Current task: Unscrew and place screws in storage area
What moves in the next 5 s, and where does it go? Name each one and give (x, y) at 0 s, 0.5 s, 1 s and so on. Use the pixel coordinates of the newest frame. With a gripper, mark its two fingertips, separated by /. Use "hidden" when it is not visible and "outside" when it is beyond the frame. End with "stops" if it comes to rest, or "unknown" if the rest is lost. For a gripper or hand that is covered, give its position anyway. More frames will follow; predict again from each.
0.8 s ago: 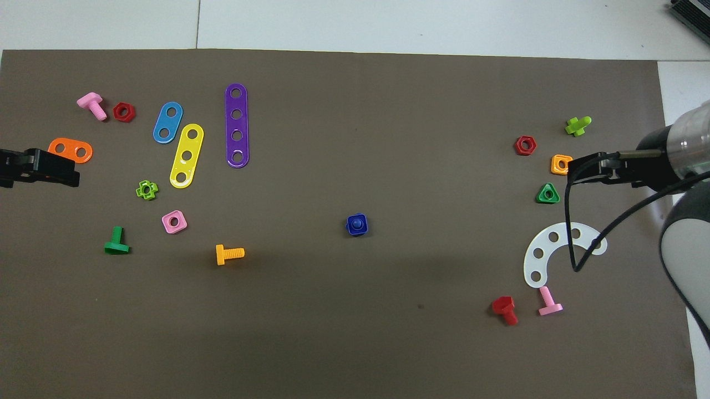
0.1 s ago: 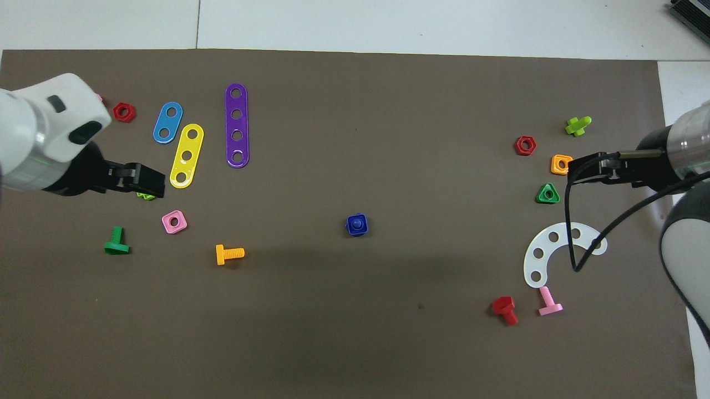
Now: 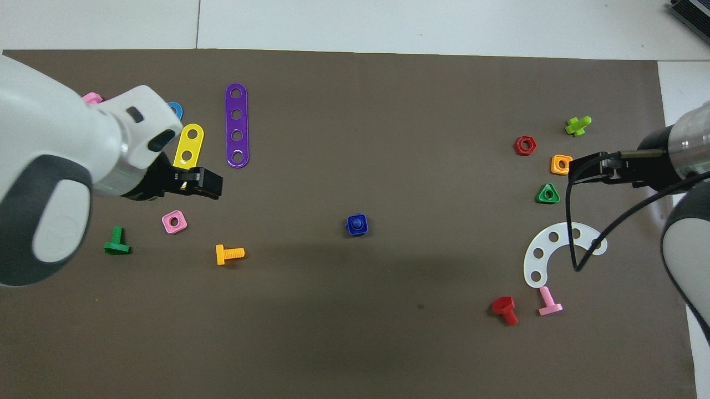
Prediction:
blue square nut: (357, 225) (357, 225) (357, 225) hidden hidden hidden hidden (371, 193) (304, 184) (227, 180) (228, 199)
robot's left gripper: (230, 190)/(181, 190) (326, 200)/(287, 203) (366, 214)/(331, 217) (373, 223)/(341, 224) (374, 226)/(345, 227) (372, 225)/(345, 226) (368, 225)/(349, 225) (368, 217)/(347, 220) (313, 178)/(291, 185) (231, 174)/(210, 178) (238, 199)/(218, 201)
robot's right gripper: (633, 180)/(573, 178) (634, 180)/(574, 178) (634, 180)/(574, 178) (634, 180)/(574, 178) (634, 180)/(574, 178) (635, 180)/(574, 178) (634, 180)/(574, 178) (632, 180)/(572, 178) (609, 177)/(550, 177) (489, 188)/(438, 186) (405, 193)/(362, 192)

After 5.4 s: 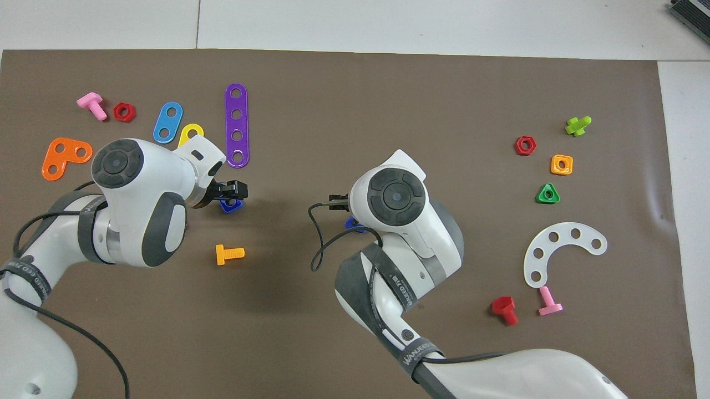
blue triangular-head screw: (356, 223) hidden hidden hidden (399, 204) (456, 197) (510, 188) stops
robot's left gripper: (238, 194)/(205, 197) (194, 183)/(154, 186) (130, 195)/(86, 193) (84, 199)/(30, 196) (56, 210)/outside (55, 207)/outside (56, 206)/outside (25, 192)/outside (6, 169)/outside (12, 154)/outside (23, 178)/outside
robot's right gripper: (382, 201)/(346, 202) (374, 211)/(344, 213) (368, 219)/(347, 221) (362, 218)/(354, 219) (397, 201)/(389, 201) (478, 192)/(469, 191) (531, 181)/(523, 181) (523, 184)/(515, 183) (540, 181)/(507, 178) (605, 158)/(554, 153) (658, 162)/(596, 154)

